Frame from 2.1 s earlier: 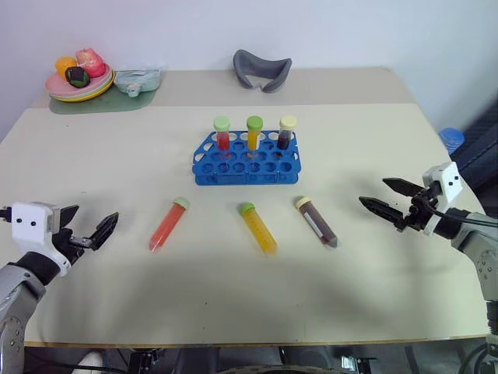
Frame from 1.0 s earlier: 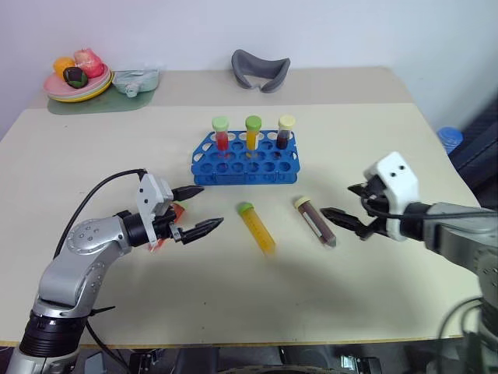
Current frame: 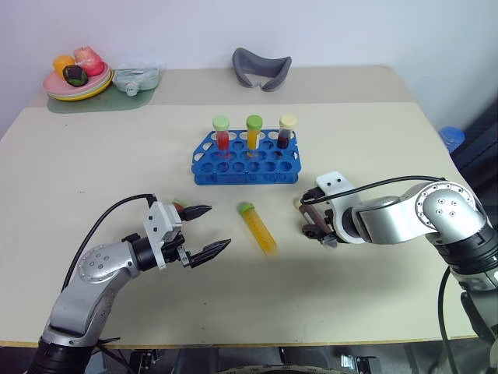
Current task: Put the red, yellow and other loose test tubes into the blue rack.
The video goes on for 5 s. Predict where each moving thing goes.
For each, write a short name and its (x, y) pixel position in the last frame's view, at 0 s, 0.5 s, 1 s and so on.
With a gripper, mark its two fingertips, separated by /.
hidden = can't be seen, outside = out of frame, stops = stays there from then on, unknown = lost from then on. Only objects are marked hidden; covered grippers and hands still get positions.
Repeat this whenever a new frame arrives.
dark brown test tube with cream cap: (317, 222) (317, 222) (312, 214) (291, 174) (287, 139) (290, 145) (288, 147) (284, 157) stops
left gripper: (212, 207)/(231, 239) (215, 202)/(234, 234) (208, 203)/(229, 234) (194, 187)/(218, 214) (199, 178)/(225, 202) (202, 181)/(227, 207) (202, 182)/(227, 208) (196, 183)/(221, 208) (170, 185)/(195, 209) (168, 197)/(190, 223) (175, 206)/(195, 234)
right gripper: (319, 212)/(303, 231) (319, 211)/(298, 223) (313, 204)/(300, 211) (294, 162)/(279, 171) (296, 126)/(276, 128) (299, 132)/(279, 134) (299, 132)/(277, 134) (305, 132)/(273, 144) (303, 170)/(278, 199) (268, 197)/(244, 227) (267, 206)/(247, 228)

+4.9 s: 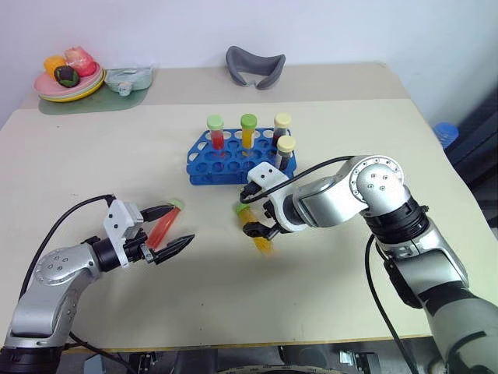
yellow test tube with green cap: (254, 228) (267, 221) (275, 216) (265, 184) (249, 143) (248, 143) (247, 144) (250, 153) (252, 158) stops
left gripper: (175, 206)/(195, 235) (176, 205)/(196, 232) (180, 203)/(201, 230) (177, 199)/(200, 225) (173, 193)/(197, 216) (173, 187)/(199, 209) (174, 183)/(201, 205) (166, 179)/(194, 200) (152, 178)/(182, 196) (150, 205)/(176, 221) (148, 212)/(171, 228)
right gripper: (265, 206)/(244, 229) (278, 208)/(258, 224) (279, 210)/(265, 218) (271, 180)/(254, 189) (259, 139)/(239, 150) (256, 138)/(238, 145) (254, 138)/(237, 142) (257, 114)/(227, 128) (254, 106)/(219, 134) (263, 180)/(251, 220) (259, 198)/(251, 242)

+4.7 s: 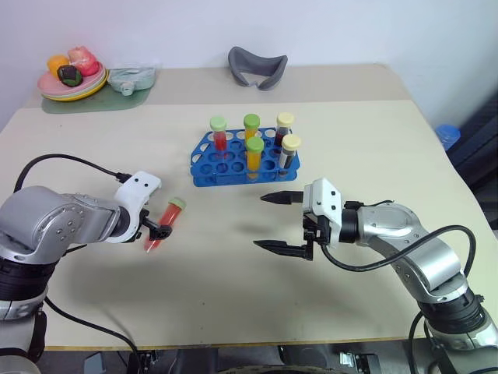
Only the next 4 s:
red test tube with pale green cap: (164, 225) (163, 223) (162, 221) (161, 218) (187, 184) (213, 150) (224, 146) (228, 149) (229, 152)
left gripper: (146, 213)/(171, 231) (150, 212)/(170, 226) (153, 210)/(170, 221) (155, 208)/(168, 216) (181, 173)/(196, 180) (206, 139)/(223, 144) (218, 134)/(235, 140) (221, 138)/(238, 143) (222, 141)/(239, 146)
right gripper: (260, 198)/(253, 242) (258, 199)/(250, 242) (256, 200)/(248, 243) (254, 200)/(246, 244) (271, 190)/(256, 227) (287, 180)/(266, 210) (290, 176)/(268, 204) stops

